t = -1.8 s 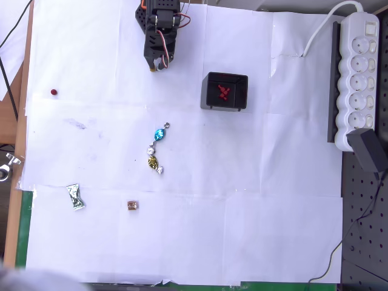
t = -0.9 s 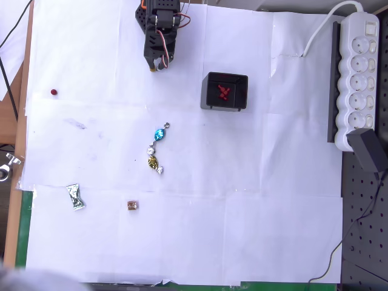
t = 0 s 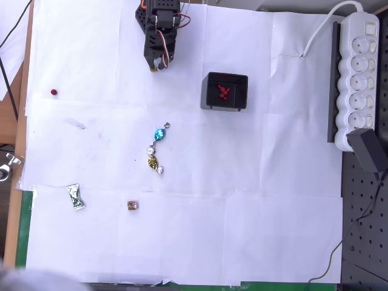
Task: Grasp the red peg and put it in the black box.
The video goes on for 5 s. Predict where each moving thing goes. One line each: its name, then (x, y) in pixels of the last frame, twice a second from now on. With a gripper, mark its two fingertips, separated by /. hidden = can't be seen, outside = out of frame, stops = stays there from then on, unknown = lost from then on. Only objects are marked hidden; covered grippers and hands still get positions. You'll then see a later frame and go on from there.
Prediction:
black robot gripper: (153, 70)/(159, 70) (153, 70)/(159, 70) (150, 84)/(156, 84) (145, 98)/(151, 98) (134, 104)/(140, 105) (123, 102)/(128, 103) (104, 92)/(109, 94) (92, 83)/(96, 87) (77, 79)/(81, 84) (69, 80)/(75, 89) (61, 80)/(69, 93)

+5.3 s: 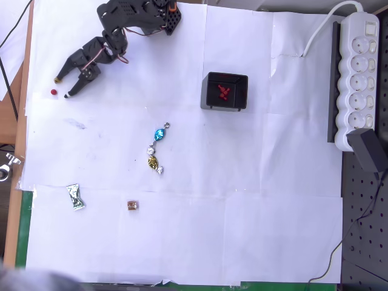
black robot gripper: (56, 81)/(65, 96) (51, 82)/(63, 101) (48, 83)/(67, 107) (46, 85)/(68, 110) (45, 86)/(67, 112) (45, 86)/(67, 112) (46, 86)/(67, 112) (47, 87)/(68, 112) (47, 87)/(69, 112) (47, 87)/(64, 109) (47, 87)/(56, 101)

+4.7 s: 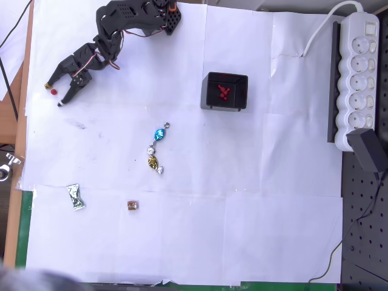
red peg: (54, 92) (54, 92) (55, 89) (66, 87) (105, 84) (146, 92) (192, 96) (221, 94) (224, 93) (220, 93) (220, 93)
black robot gripper: (47, 87)/(59, 105) (47, 87)/(53, 98) (48, 87)/(53, 94) (60, 87)/(64, 93) (102, 84)/(107, 88) (145, 92)/(150, 95) (194, 98)/(200, 97) (222, 97)/(228, 95) (226, 96)/(259, 96) (219, 94)/(266, 97) (196, 96)/(225, 98)

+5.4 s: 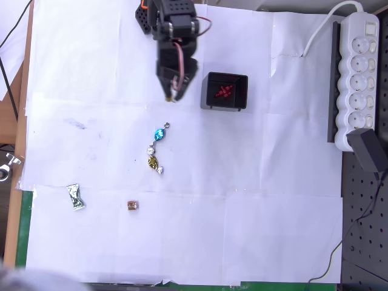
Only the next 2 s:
black robot gripper: (169, 100)/(176, 100) (150, 82)/(156, 83) (146, 78)/(151, 79) (149, 75)/(155, 75) (153, 70)/(159, 70)

